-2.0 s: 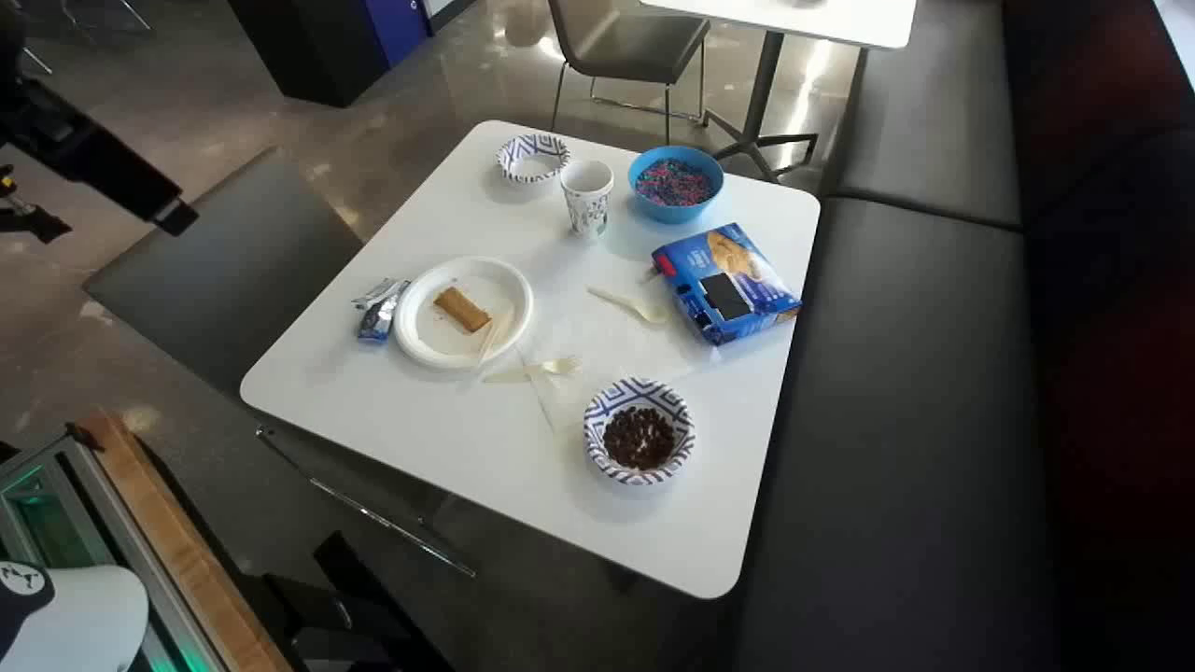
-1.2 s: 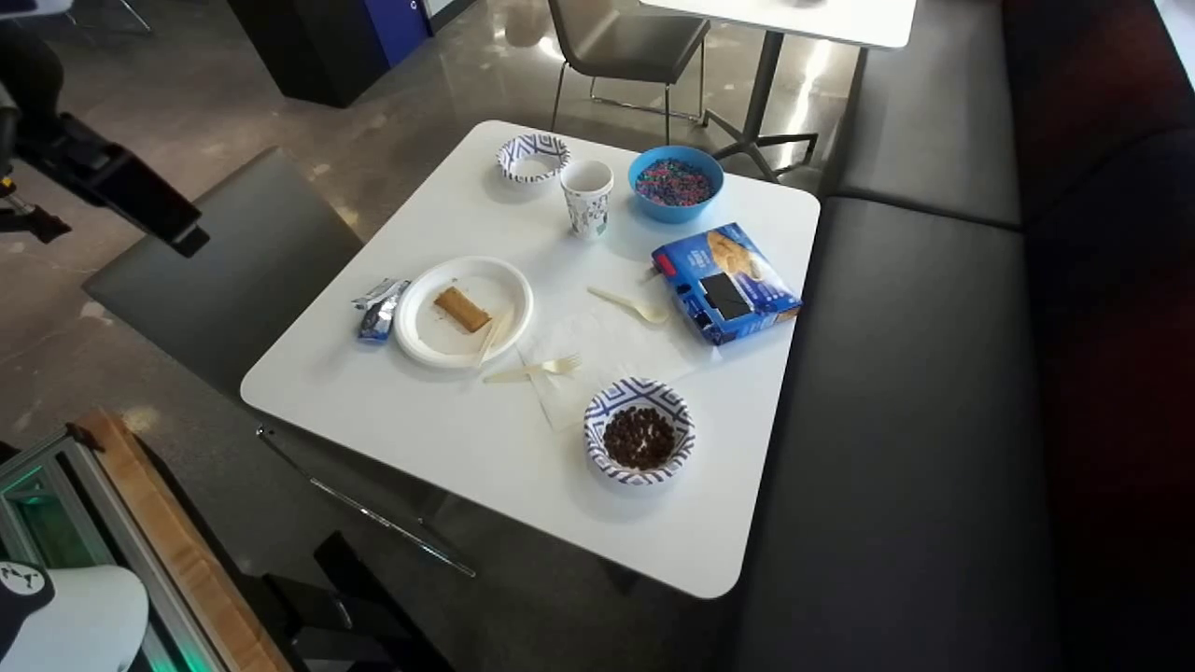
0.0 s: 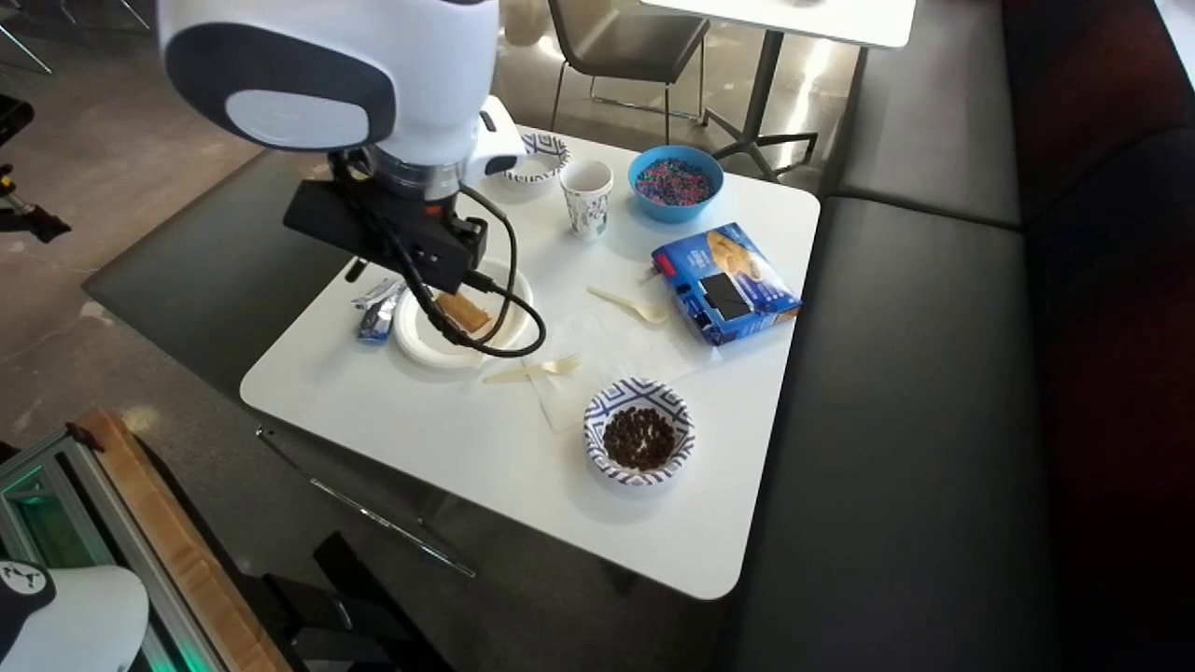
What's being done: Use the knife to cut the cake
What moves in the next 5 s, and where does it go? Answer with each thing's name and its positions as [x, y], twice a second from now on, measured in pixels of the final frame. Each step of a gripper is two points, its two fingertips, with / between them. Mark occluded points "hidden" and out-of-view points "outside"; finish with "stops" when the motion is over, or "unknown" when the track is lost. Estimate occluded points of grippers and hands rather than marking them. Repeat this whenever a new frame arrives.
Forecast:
gripper: [446, 269]/[372, 238] [448, 260]/[373, 229] [464, 292]/[398, 260] [489, 308]/[432, 279] [499, 326]/[447, 299] [503, 336]/[454, 309] [500, 333]/[452, 304] [499, 337]/[451, 307] [499, 338]/[451, 308] [497, 340]/[450, 309] [490, 342]/[447, 313]

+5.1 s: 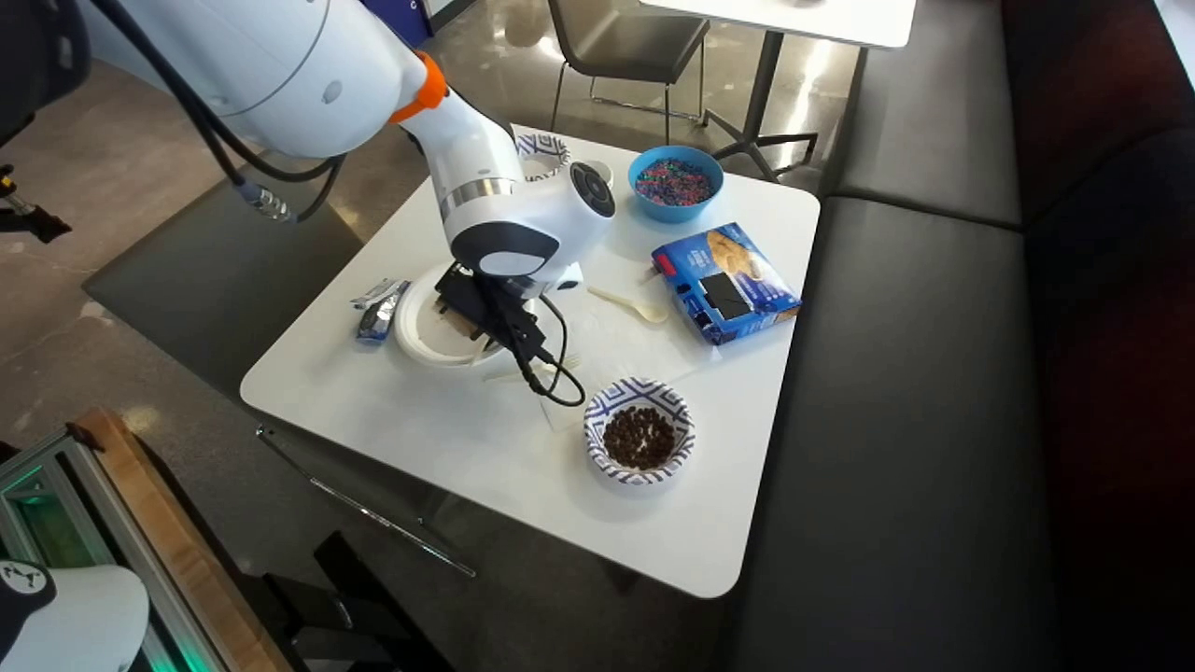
cream plastic knife: [491, 334] [489, 334] [485, 334] [485, 334] [482, 335] [478, 336] [464, 329] [449, 322] [420, 317] stops
gripper: [488, 343]/[446, 314] [487, 342]/[448, 315] [485, 340]/[453, 318] [484, 342]/[458, 323] [482, 343]/[462, 328] [479, 344]/[472, 339] [482, 344]/[479, 342] [463, 338]/[460, 337] [421, 329]/[418, 327] [413, 326]/[410, 325] [415, 320]/[412, 318]

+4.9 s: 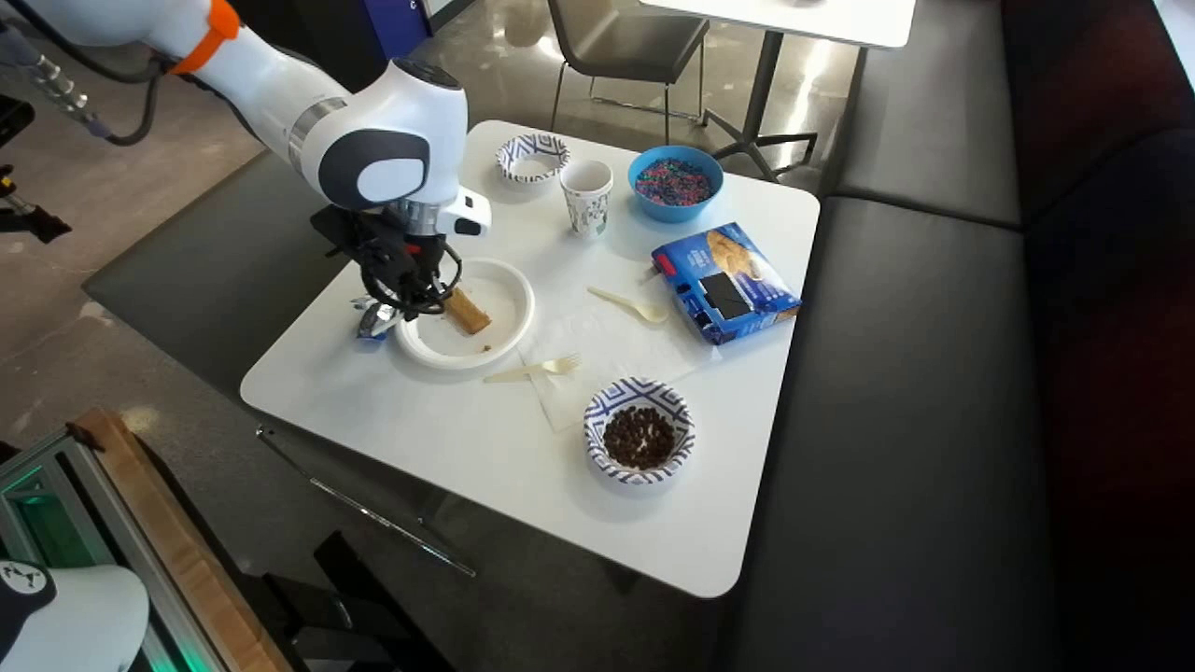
cream plastic knife: [413, 310] [420, 314] [428, 317] [436, 323] [439, 325] [443, 327] [447, 329] [448, 331] [449, 335] [450, 341] [449, 346]
gripper: [412, 319]/[409, 317] [424, 324]/[422, 322] [431, 325]/[429, 323] [437, 335]/[435, 333] [440, 336]/[438, 334] [445, 339]/[443, 337] [448, 340]/[445, 339] [449, 341]/[446, 340] [450, 347]/[447, 345] stops

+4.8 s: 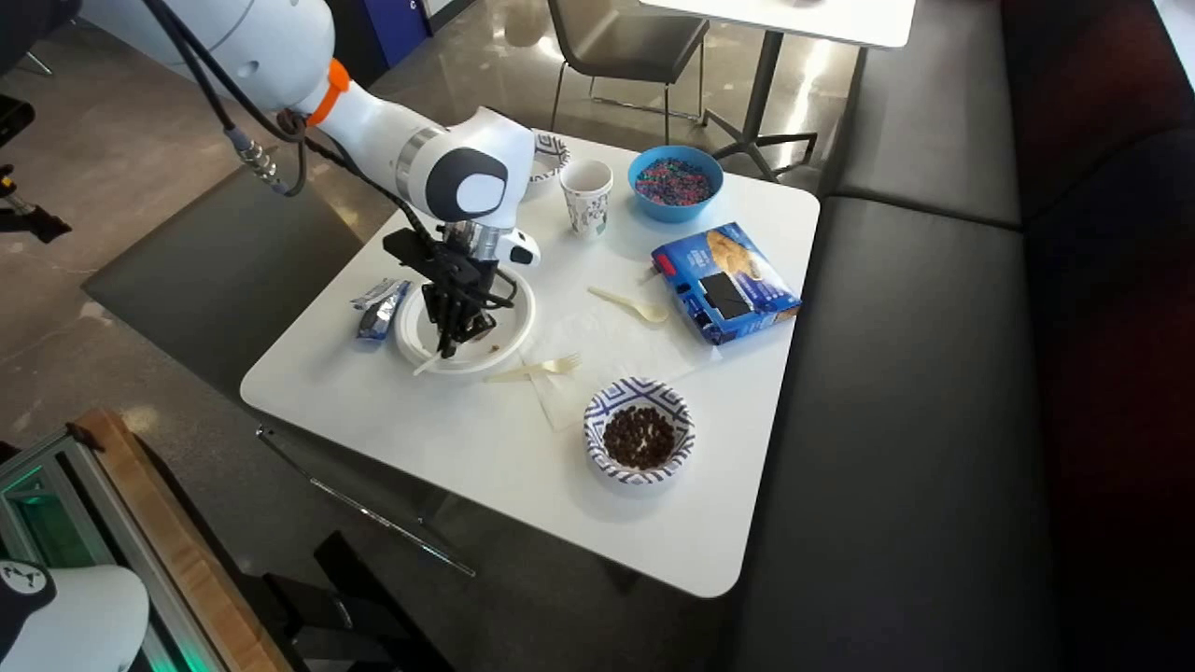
cream plastic knife: [450, 347] [448, 344] [447, 328] [442, 323] [453, 326] [483, 325] [517, 322] [541, 328] [555, 339] [562, 348] [562, 349]
gripper: [449, 357]/[447, 355] [448, 353]/[445, 352] [450, 339]/[448, 337] [440, 335]/[437, 334] [457, 338]/[455, 336] [471, 330]/[468, 329] [519, 332]/[517, 329] [540, 334]/[539, 331] [554, 346]/[553, 344] [557, 354]/[548, 337] [555, 333]/[525, 302]

